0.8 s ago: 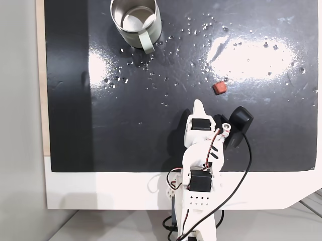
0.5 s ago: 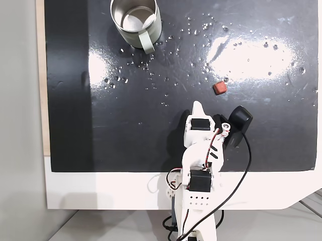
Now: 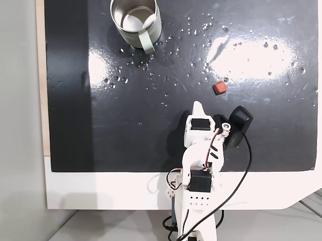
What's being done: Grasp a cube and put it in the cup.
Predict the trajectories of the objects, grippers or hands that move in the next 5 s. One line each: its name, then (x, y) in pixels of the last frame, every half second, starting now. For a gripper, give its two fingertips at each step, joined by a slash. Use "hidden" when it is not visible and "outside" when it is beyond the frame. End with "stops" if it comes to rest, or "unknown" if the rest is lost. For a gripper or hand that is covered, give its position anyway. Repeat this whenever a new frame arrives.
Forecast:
gripper: (200, 105)/(200, 105) (213, 89)/(213, 89) (229, 81)/(229, 81) (232, 84)/(232, 84) (227, 91)/(226, 84) (224, 97)/(219, 77) (224, 99)/(219, 81) (221, 99)/(216, 82) (224, 100)/(223, 94) (225, 98)/(224, 93) (237, 83)/(236, 77)

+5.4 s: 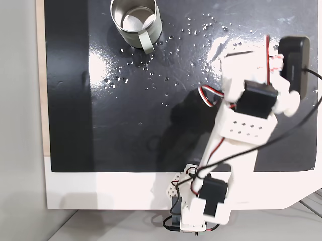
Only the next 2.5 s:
gripper: (232, 71)/(231, 64) (189, 42)/(188, 35) (156, 18)/(154, 12) (136, 7)/(133, 1) (133, 9)/(129, 0) (138, 16)/outside

